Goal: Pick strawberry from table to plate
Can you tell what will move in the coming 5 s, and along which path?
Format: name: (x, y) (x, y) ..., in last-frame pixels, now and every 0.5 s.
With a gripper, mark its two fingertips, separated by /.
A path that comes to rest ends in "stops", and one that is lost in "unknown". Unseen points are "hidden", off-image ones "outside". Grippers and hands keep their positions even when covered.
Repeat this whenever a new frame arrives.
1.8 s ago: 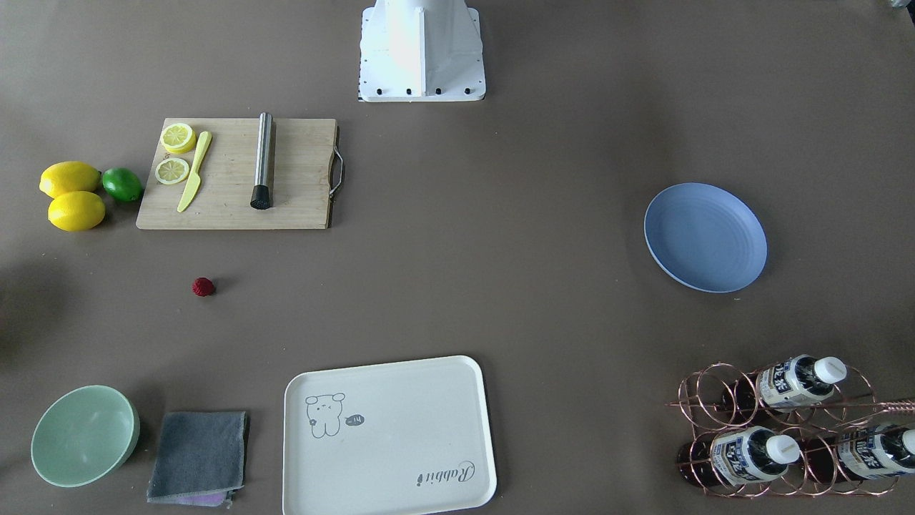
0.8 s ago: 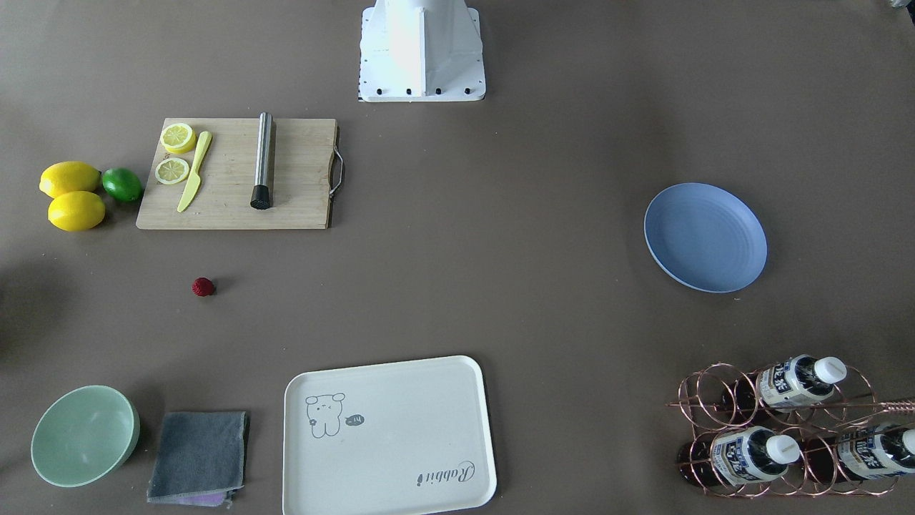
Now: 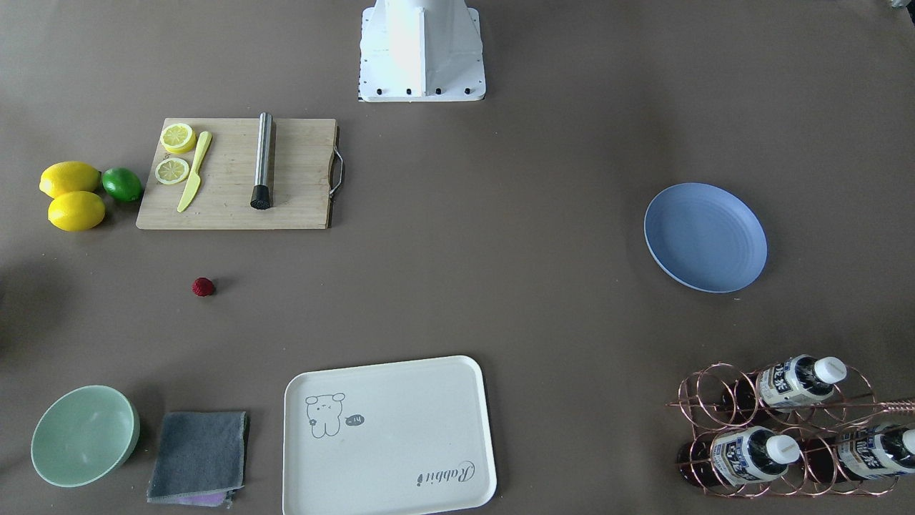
blue plate: (705, 237) (705, 237) (705, 237) (705, 237) (705, 237) (705, 237) (705, 237) (704, 237) (690, 238) (607, 246) (525, 251)
robot's left gripper: outside outside outside outside/(876, 178) (861, 223)/(810, 219) (805, 239)/(766, 235) (768, 239)/(737, 237) (763, 240)/(740, 238) (749, 241)/(746, 240) (702, 249)/(699, 249) (582, 244)/(580, 244)

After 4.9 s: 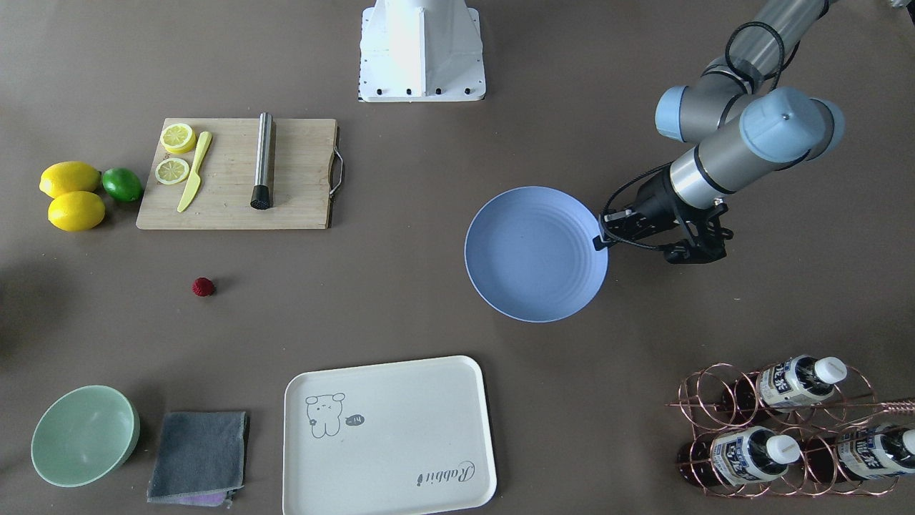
blue plate: (536, 253) (455, 239) (438, 233) (431, 227) stops
robot's left gripper: (598, 246)/(597, 246) (508, 229)/(506, 230) (486, 218)/(484, 218) (484, 215)/(481, 215) (508, 220)/(479, 220) (560, 226)/(522, 228) (627, 221)/(589, 218) (684, 213)/(646, 210) (738, 198)/(698, 193) stops
robot's right gripper: outside outside outside outside outside (10, 229)/outside (145, 254)/(92, 258) (210, 274)/(161, 277) (216, 283)/(170, 289) (214, 288)/(187, 292) (221, 285)/(203, 288)

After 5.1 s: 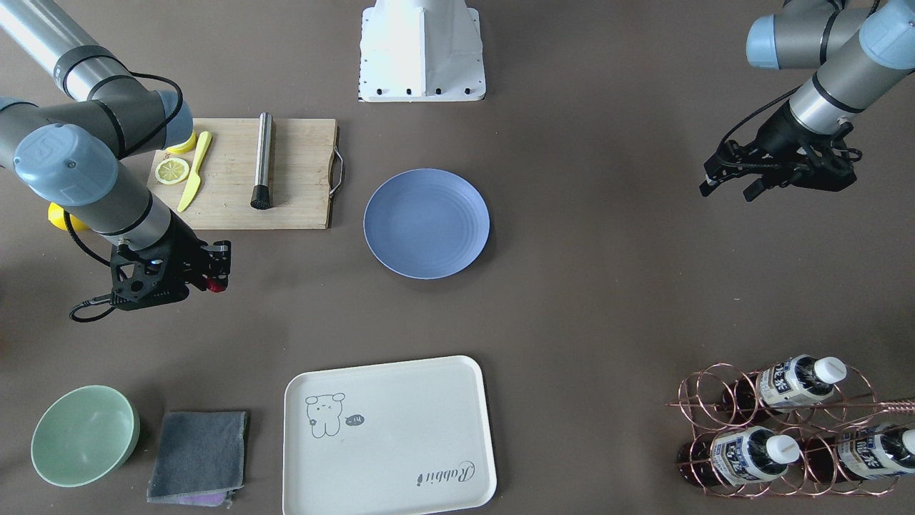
red strawberry: (214, 283) (306, 236) (366, 213) (413, 198) (418, 209) (422, 217) stops
robot's left gripper: (744, 198)/(703, 193) (751, 202)/(710, 197) (784, 206)/(743, 201) (809, 195)/(767, 191) (812, 194)/(771, 190) (812, 194)/(770, 190) (845, 183)/(804, 179) outside/(875, 152) outside/(901, 143) outside/(903, 143) outside/(906, 140)
robot's right gripper: (226, 283)/(209, 286) (312, 238)/(295, 241) (395, 191)/(379, 193) (426, 201)/(410, 202) (434, 215)/(419, 216) (442, 216)/(408, 219) (399, 220)/(347, 224) (209, 245)/(146, 256) (13, 229)/outside outside outside

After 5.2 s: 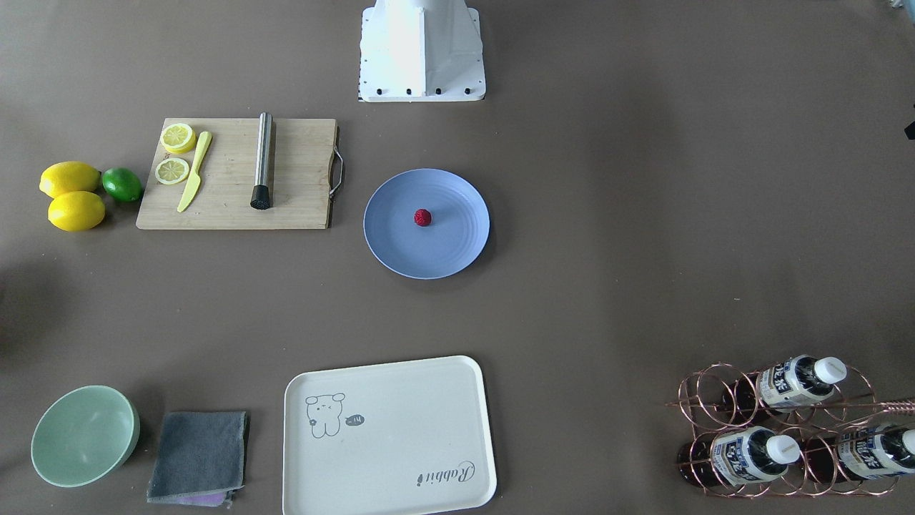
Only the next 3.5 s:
robot's left gripper: outside/(910, 137) outside/(913, 132) outside outside outside outside outside outside

